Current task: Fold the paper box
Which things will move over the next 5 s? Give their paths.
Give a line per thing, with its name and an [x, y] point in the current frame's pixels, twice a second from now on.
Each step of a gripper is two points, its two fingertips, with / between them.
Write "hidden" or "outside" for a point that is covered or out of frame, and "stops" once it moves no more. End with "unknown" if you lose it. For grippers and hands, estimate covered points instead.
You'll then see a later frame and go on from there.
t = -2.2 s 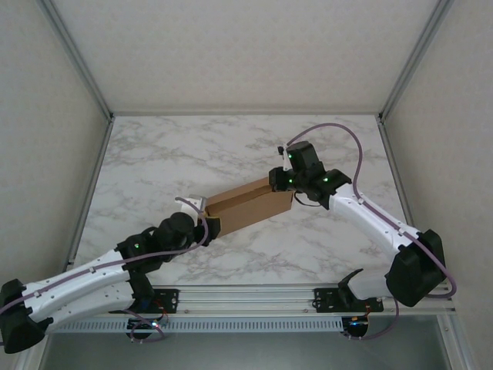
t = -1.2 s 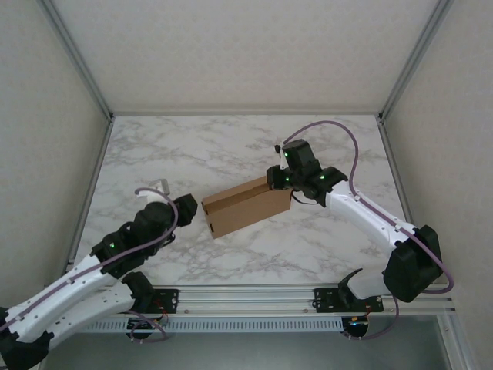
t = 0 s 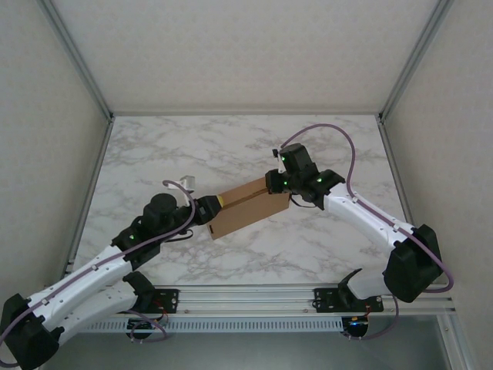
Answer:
brown cardboard box: [246, 207] [248, 210] [250, 212] [249, 212] [248, 211] [248, 212] [247, 214] [248, 219] [250, 223] [232, 222] [232, 222]
robot's left gripper: [214, 201]/[221, 199] [213, 205]/[219, 203] [210, 205]/[216, 202] [210, 203]/[216, 201] [209, 203]/[215, 201] [208, 203]/[211, 201] [205, 205]/[208, 203] [206, 212]/[209, 210] [207, 218]/[211, 216] [207, 256]/[213, 254] [201, 227]/[213, 223]
robot's right gripper: [269, 179]/[270, 179] [265, 181]/[271, 180] [281, 163]/[289, 163] [287, 186]/[298, 186] [287, 191]/[294, 191] [289, 193]/[292, 194] [287, 198]/[291, 198] [290, 211]/[294, 211] [290, 221]/[294, 221] [289, 259]/[293, 258] [278, 245]/[290, 245]

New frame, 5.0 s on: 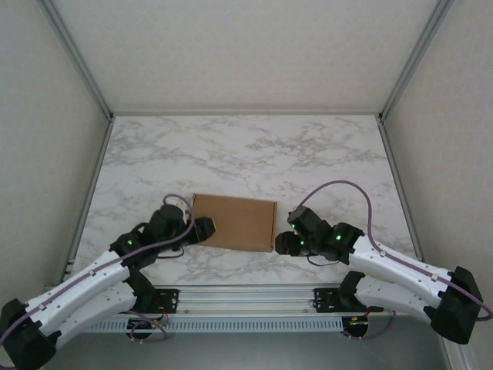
brown cardboard box: [232, 222] [232, 222] [236, 208] [242, 188] [245, 180] stops
robot's left gripper: [201, 228]/[213, 224] [187, 215]/[200, 210] [193, 204]/[202, 198] [204, 181]/[214, 175] [184, 162]/[208, 151] [132, 178]/[160, 167] [121, 190]/[147, 177] [130, 181]/[156, 174] stops
robot's right gripper: [278, 245]/[290, 246] [267, 226]/[280, 231] [267, 212]/[275, 216] [275, 180]/[284, 184] [278, 157]/[302, 164] [305, 158]/[333, 160] [328, 173]/[355, 178] [321, 165]/[347, 167] [329, 170]/[355, 173] [319, 181]/[343, 182] [320, 178]/[345, 180]

